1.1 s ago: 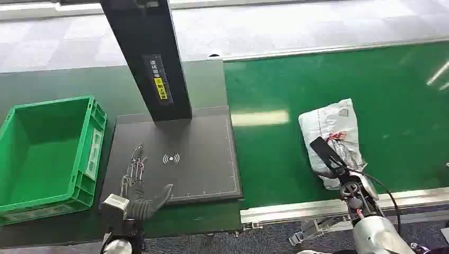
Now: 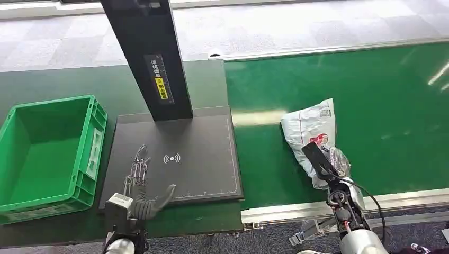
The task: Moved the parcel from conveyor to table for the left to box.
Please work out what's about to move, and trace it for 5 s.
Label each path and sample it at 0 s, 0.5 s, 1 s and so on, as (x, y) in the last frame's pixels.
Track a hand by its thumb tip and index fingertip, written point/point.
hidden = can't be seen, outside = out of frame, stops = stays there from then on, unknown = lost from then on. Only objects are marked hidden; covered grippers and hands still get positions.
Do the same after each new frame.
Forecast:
white plastic parcel with red print: (313, 141) (259, 145) (205, 150) (180, 161) (186, 173) (192, 178) (199, 177) (189, 175) (137, 162) (74, 123) (57, 94)
left robot hand: (173, 185)/(145, 146) (166, 178)/(135, 141) (159, 171)/(125, 136) (150, 166)/(114, 134) (169, 181)/(150, 143) (196, 193)/(196, 153) (208, 184)/(210, 157) (191, 169)/(188, 154) (115, 148)/(106, 135) (34, 116)/(23, 105) (28, 88)/(16, 79)
right robot hand: (313, 156)/(323, 145) (262, 151)/(269, 137) (211, 147)/(215, 129) (185, 158)/(194, 112) (222, 155)/(245, 102) (264, 150)/(298, 97) (280, 151)/(318, 99) (286, 154)/(328, 104) (295, 161)/(340, 116) (299, 160)/(347, 118) (296, 157)/(342, 114)

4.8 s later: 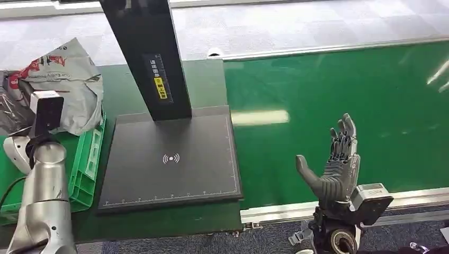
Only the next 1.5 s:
white plastic parcel with red print: (58, 90) (56, 100) (55, 104) (54, 107)
left robot hand: (25, 86)/(13, 76) (33, 92)/(20, 83) (28, 100)/(15, 84) (24, 107)/(11, 84)
right robot hand: (299, 156)/(347, 114) (291, 157)/(335, 113) (287, 157)/(330, 113) (284, 157)/(326, 114)

